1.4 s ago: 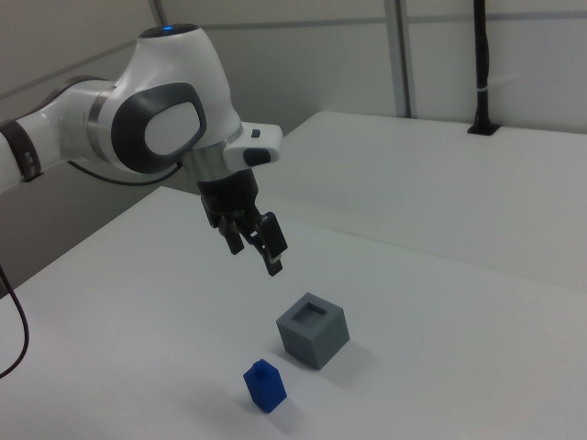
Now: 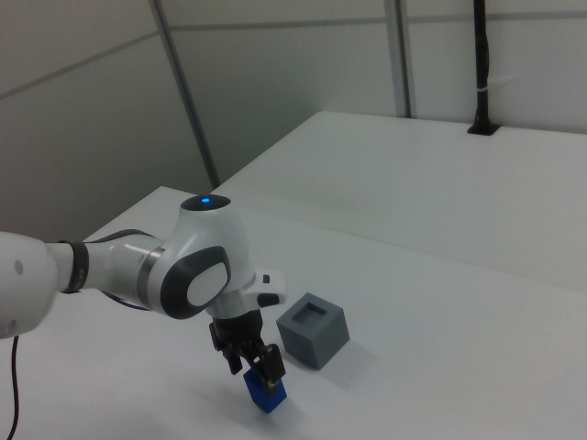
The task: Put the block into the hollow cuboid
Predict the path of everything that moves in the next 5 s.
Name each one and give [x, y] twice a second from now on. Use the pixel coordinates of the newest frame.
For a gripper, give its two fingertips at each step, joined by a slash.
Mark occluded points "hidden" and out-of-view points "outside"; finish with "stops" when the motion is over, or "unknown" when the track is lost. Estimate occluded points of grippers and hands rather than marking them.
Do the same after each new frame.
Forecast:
blue block: [265, 387] [264, 382] [273, 337] [285, 294] [295, 298] [305, 302] [305, 305] stops
gripper: [273, 391]/[240, 371] [272, 391]/[252, 379] [272, 335]/[253, 325] [298, 300]/[279, 291] [310, 304]/[292, 295] [311, 308]/[293, 299] [313, 309]/[292, 297] [309, 283]/[276, 266] [265, 257]/[231, 240] [264, 259]/[230, 241] [257, 268]/[223, 249]

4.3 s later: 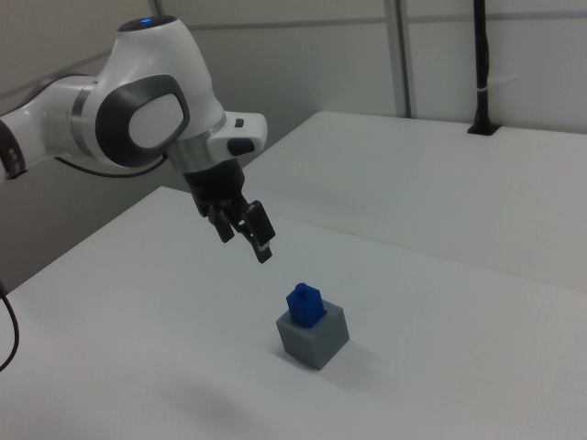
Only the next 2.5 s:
gripper: [266, 258]/[232, 240] [259, 264]/[225, 246] [255, 271]/[220, 251] stops

